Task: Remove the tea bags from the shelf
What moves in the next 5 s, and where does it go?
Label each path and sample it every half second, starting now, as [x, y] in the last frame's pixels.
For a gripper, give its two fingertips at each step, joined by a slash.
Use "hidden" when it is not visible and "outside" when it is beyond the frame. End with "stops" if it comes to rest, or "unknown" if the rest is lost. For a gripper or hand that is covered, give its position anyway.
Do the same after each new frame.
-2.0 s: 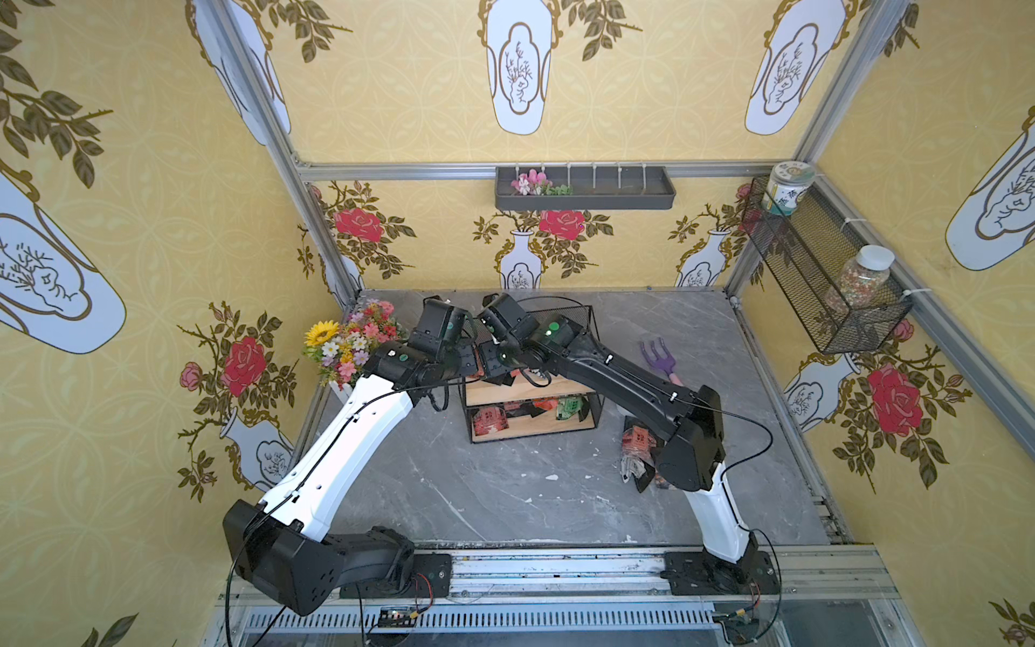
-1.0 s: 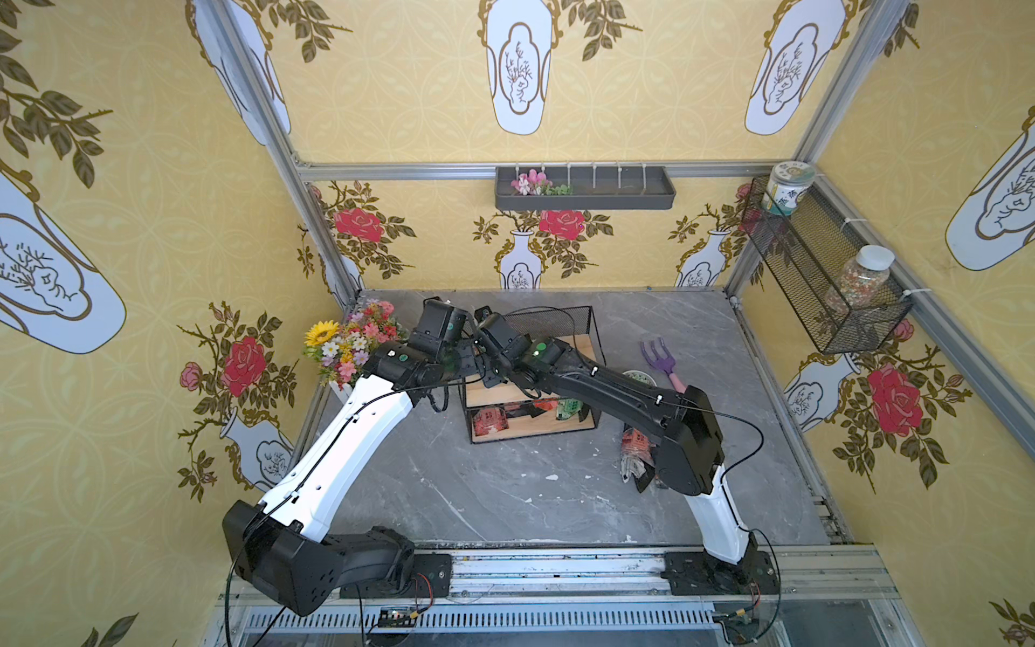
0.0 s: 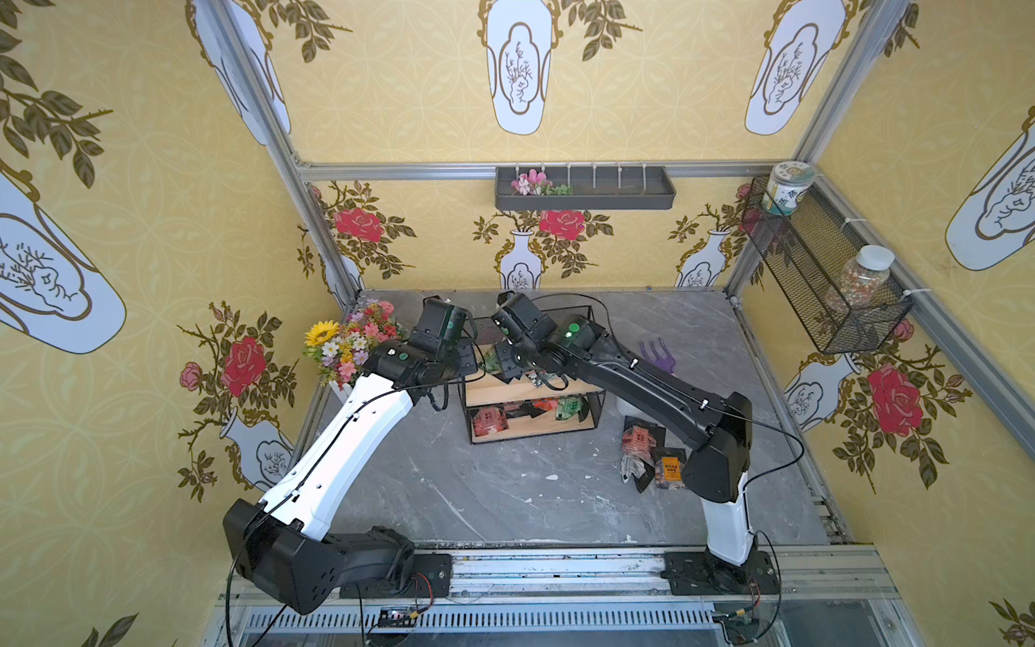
right gripper: [505, 377]/[509, 375] [563, 424]/[567, 422] [624, 445]/[629, 444] [641, 440]/[646, 441] [636, 434]/[643, 437] [638, 432]/[652, 439] [621, 410]/[637, 415] [575, 384]/[591, 385] [528, 370]/[544, 368] [510, 367]/[525, 364] [516, 366]/[521, 365]

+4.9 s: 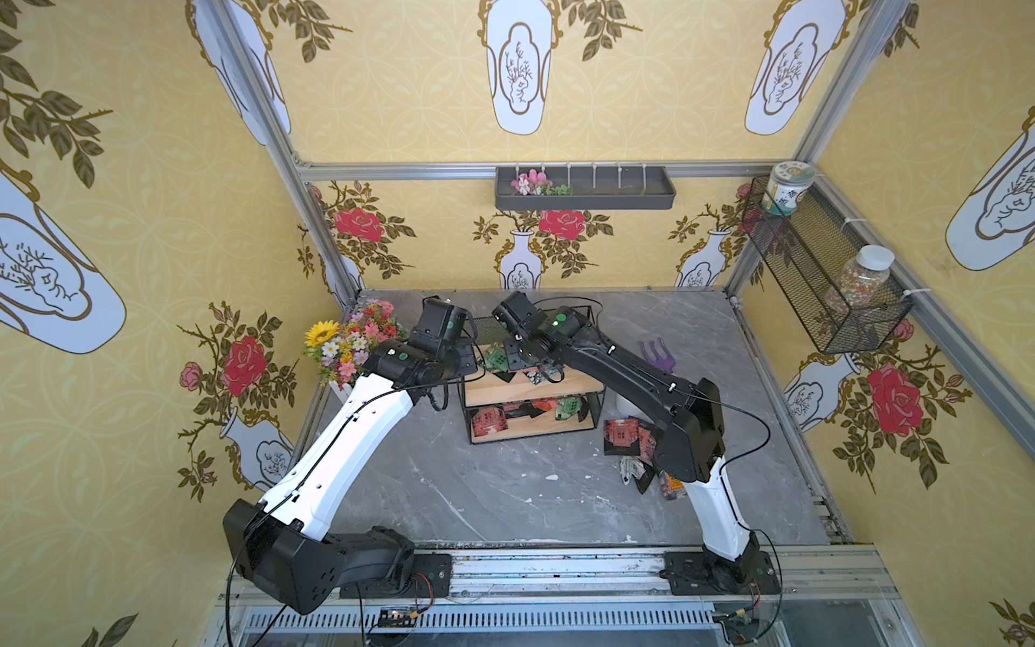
bright red tea bag: [526, 359] hidden hidden hidden [654, 457] [646, 451] stops
right gripper: [516, 367]/[521, 366] [517, 364]/[522, 362] [533, 365]/[537, 363] [575, 398]/[580, 398] [645, 450]/[650, 452] [641, 443]/[647, 445] [633, 437]/[646, 444] [628, 405]/[642, 411] [556, 376]/[573, 376] [523, 372]/[539, 369] [524, 375]/[539, 372]

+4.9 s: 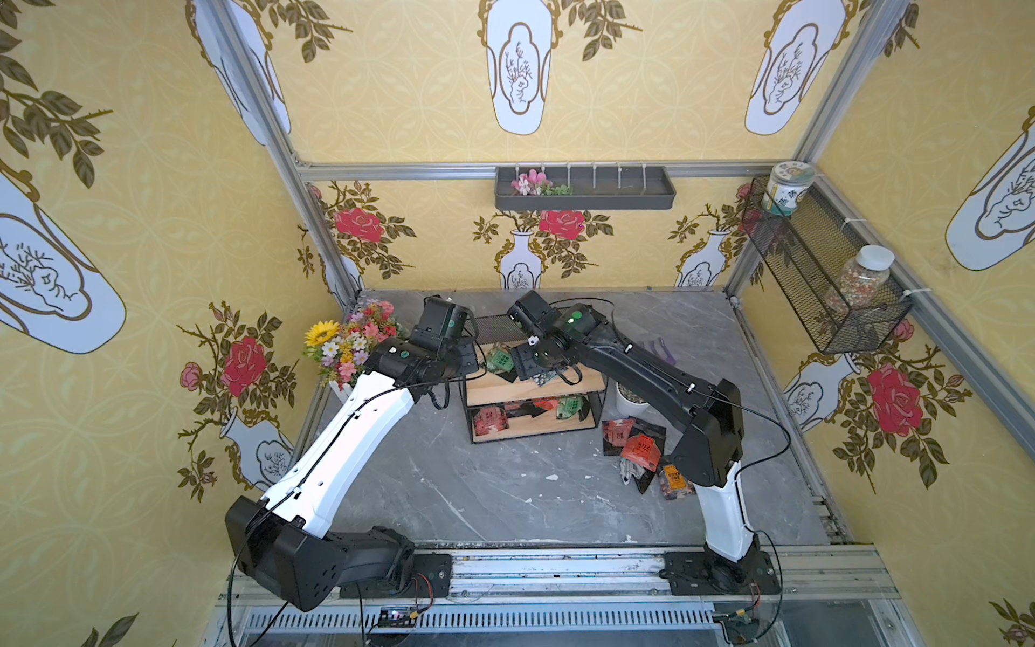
teal tea bag: [543, 367] hidden hidden hidden hidden hidden hidden [655, 443] stops
right gripper: [522, 375]/[539, 372] [534, 372]/[539, 370] [542, 372]/[547, 370] [551, 386]/[556, 385] [578, 421]/[583, 421] [622, 445]/[627, 446] [643, 442]/[650, 444] [628, 434]/[640, 437] [592, 415]/[605, 417] [555, 395]/[571, 397] [519, 384]/[536, 383]

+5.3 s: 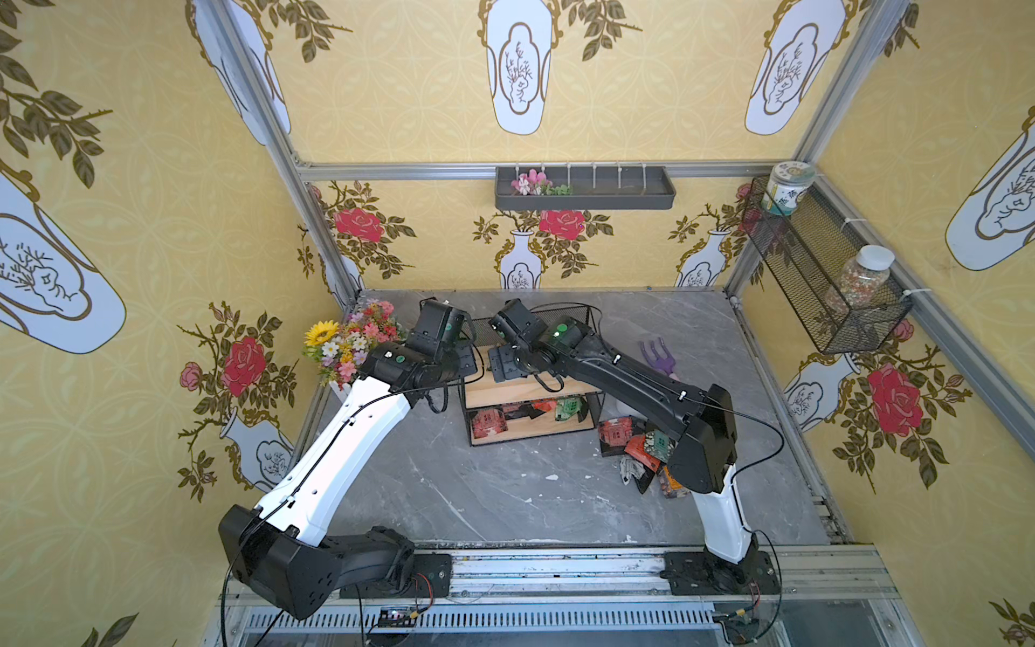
green and black tea bag: hidden hidden hidden [524, 361] [568, 393] [623, 430] [650, 430] [645, 431] hidden hidden hidden
right gripper: [496, 378]/[514, 375] [494, 374]/[509, 371] [506, 370]/[511, 369] [517, 374]/[522, 373] [561, 406]/[566, 404] [617, 441]/[622, 443] [645, 433]/[650, 437] [643, 429]/[651, 436] [630, 433]/[642, 445] [601, 430]/[609, 444] [578, 416]/[584, 432]

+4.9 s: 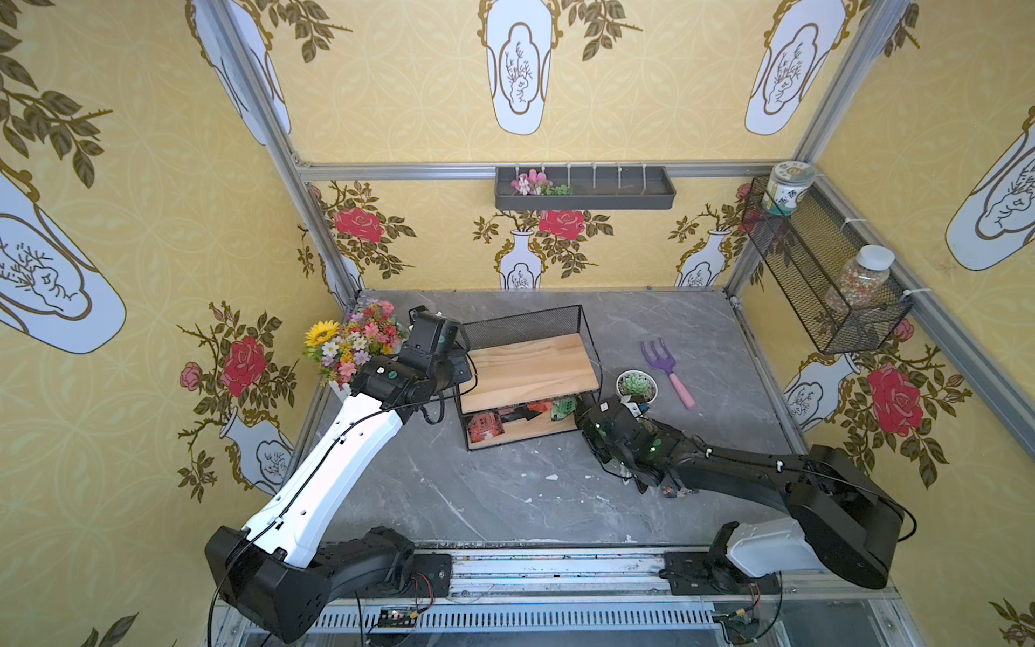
light green tea bag: [566, 408] [566, 408] [566, 408] [566, 408] [567, 408] [570, 408] [573, 409] [587, 433] [598, 458] [602, 474] [603, 482]
right gripper: [579, 417]/[585, 433] [574, 409]/[581, 427] [569, 408]/[576, 425] [565, 407]/[571, 422] [569, 409]/[572, 418] [574, 411]/[576, 416] [578, 412]/[579, 417] [592, 433]/[593, 438] [602, 451]/[606, 459] [605, 459]/[612, 471] [590, 458]/[598, 471]

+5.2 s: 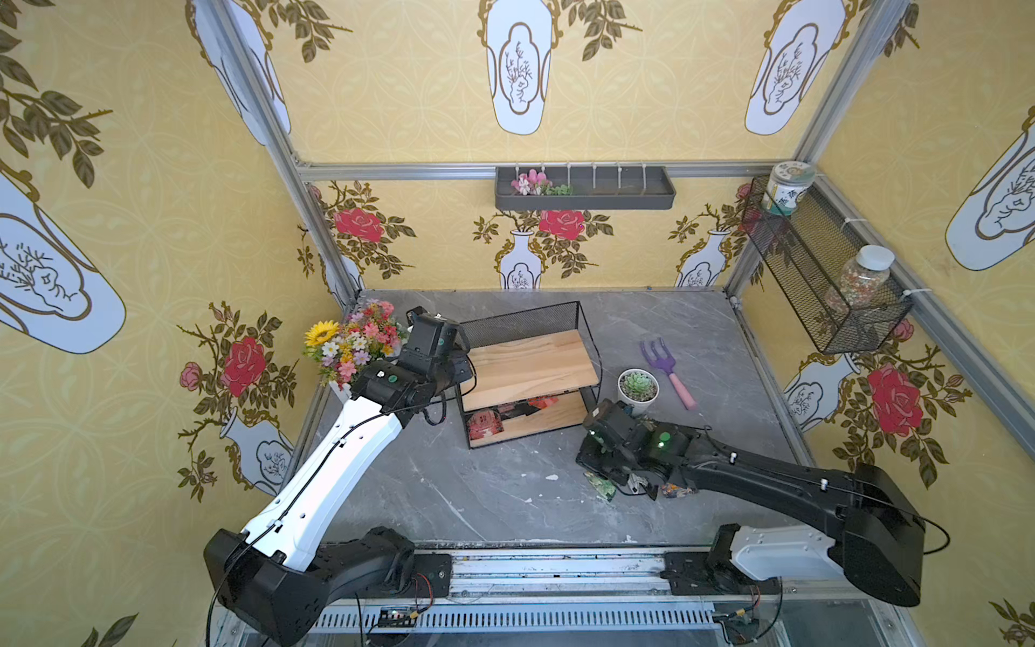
pinkish red and black tea bag: [484, 424] [484, 424] [484, 424] [484, 424] [487, 430] [488, 432] [488, 432] [491, 432] [496, 432] [480, 465] [467, 492]
right gripper: [579, 455]/[587, 467] [526, 435]/[534, 448] [494, 423]/[501, 435] [494, 425]/[498, 432] [500, 431]/[503, 437] [499, 433]/[504, 443] [496, 435]/[503, 448] [496, 436]/[502, 443] [503, 437]/[506, 442] [490, 467]/[493, 472] [480, 492]/[482, 497]

